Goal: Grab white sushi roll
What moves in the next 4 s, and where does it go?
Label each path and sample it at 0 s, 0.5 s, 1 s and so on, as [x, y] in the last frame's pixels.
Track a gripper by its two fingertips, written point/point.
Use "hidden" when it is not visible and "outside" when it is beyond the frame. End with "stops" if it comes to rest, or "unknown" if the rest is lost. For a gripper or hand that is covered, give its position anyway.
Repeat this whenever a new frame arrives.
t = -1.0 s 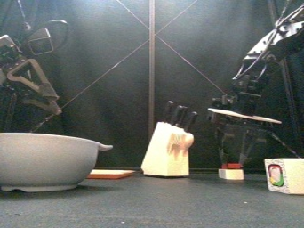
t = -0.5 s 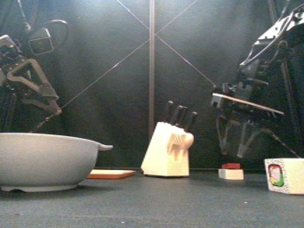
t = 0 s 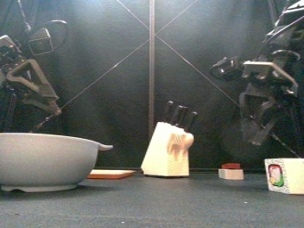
white toy sushi roll: [289, 176] [289, 176] [288, 173] [287, 170] [285, 174] stops
right gripper: [247, 140]/[257, 145] [285, 141]/[297, 142] [288, 149]/[300, 150] [291, 156]/[302, 158] [285, 152]/[300, 152] [274, 144]/[295, 143] [274, 152]/[294, 154] [275, 163]/[293, 168] [277, 174]/[293, 183]

